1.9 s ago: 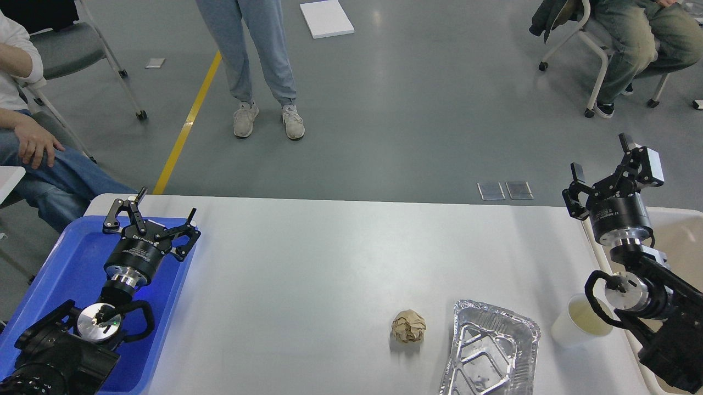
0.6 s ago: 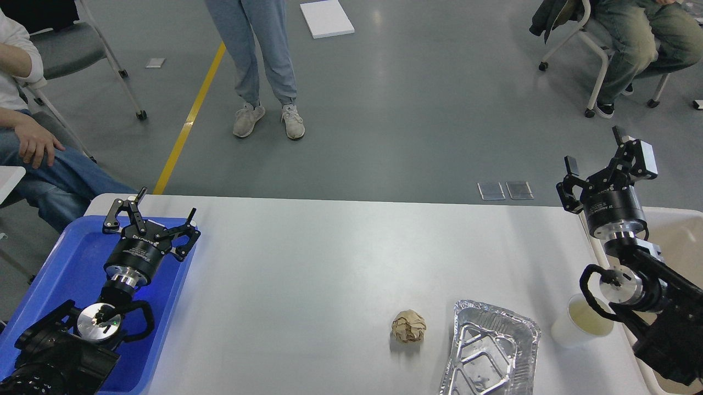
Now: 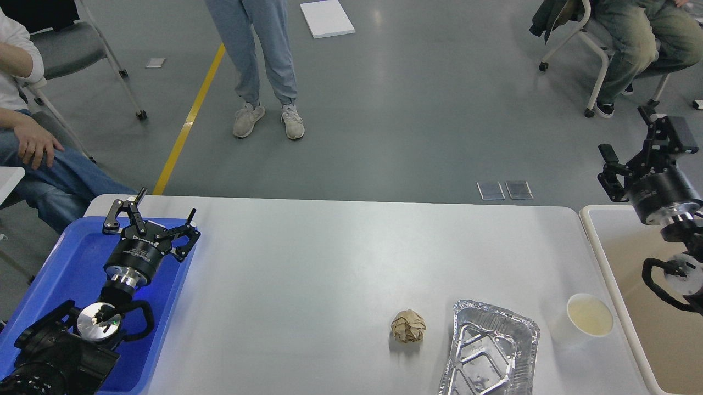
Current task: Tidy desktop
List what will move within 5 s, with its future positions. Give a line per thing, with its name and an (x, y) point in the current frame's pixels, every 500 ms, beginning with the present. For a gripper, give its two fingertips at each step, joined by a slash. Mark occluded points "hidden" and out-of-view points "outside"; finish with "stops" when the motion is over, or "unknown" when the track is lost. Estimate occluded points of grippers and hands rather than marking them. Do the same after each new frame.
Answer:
robot's right gripper: (654, 102)/(616, 137) (669, 77)/(645, 119) (633, 120)/(650, 151) (648, 207)/(692, 213) (627, 197)/(674, 198) (606, 248)/(653, 252) (594, 286)/(642, 287) (593, 303)/(639, 300) (591, 312)/(635, 309) (592, 314)/(605, 313) (594, 315)/(594, 315)

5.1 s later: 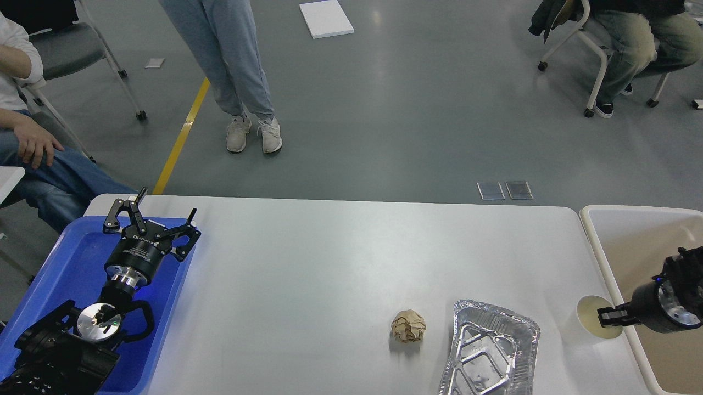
white paper cup: (591, 321) (609, 282) (614, 237) (635, 199) (659, 175) (680, 166) hidden hidden (691, 296) (684, 303) hidden
robot's right gripper: (594, 314)/(594, 314) (611, 277)/(611, 277) (619, 230)/(619, 230) (642, 187)/(642, 187) (655, 167)/(655, 167) outside outside outside outside (694, 270)/outside outside

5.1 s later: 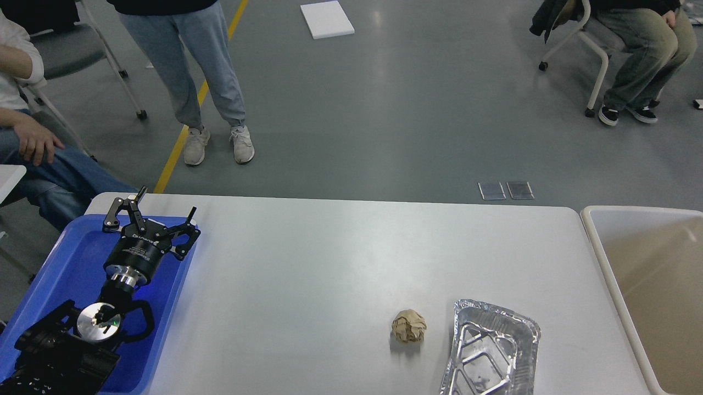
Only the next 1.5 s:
robot's right gripper: outside outside (699, 71)/outside (607, 93)/(670, 96)

